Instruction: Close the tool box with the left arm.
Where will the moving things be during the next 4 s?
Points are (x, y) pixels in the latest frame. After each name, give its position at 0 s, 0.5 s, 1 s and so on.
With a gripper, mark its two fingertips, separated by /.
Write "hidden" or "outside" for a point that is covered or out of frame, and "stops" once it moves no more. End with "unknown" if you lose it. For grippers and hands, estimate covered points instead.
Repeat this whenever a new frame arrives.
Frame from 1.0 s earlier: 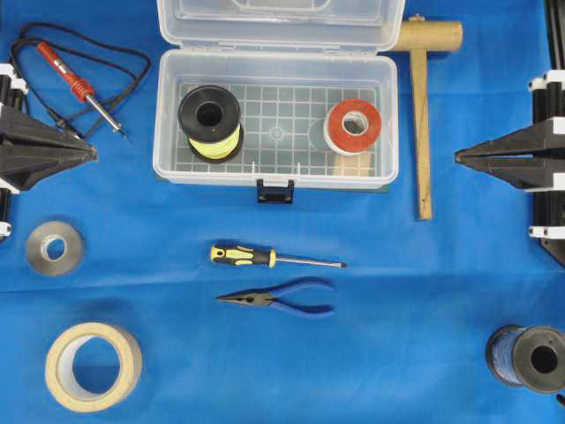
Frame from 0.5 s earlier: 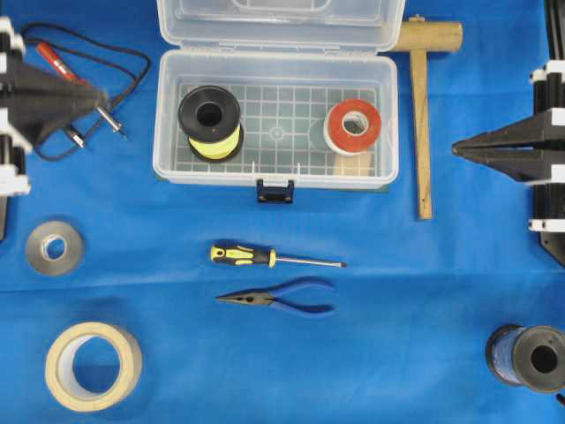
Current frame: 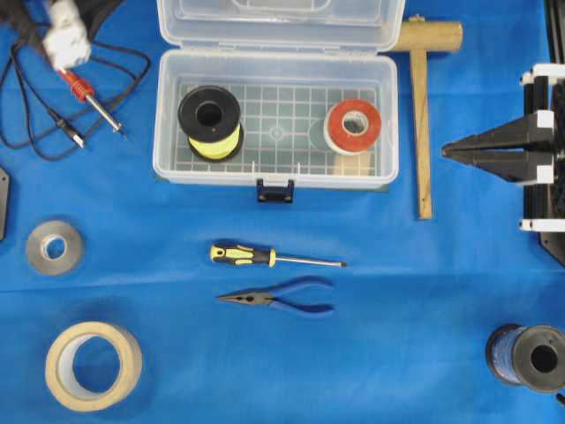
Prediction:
clear plastic tool box lid: (281, 19) (281, 19) (281, 20) (282, 20) (284, 26) (285, 59) (278, 102) stops
robot's left gripper: outside outside outside outside outside/(256, 34) (222, 94)/(222, 164) (177, 147)/(175, 217) (116, 142)/(106, 216) (80, 155)/(69, 223)
robot's right gripper: (482, 131)/(482, 119) (476, 130)/(475, 118) (467, 123)/(467, 112) stops

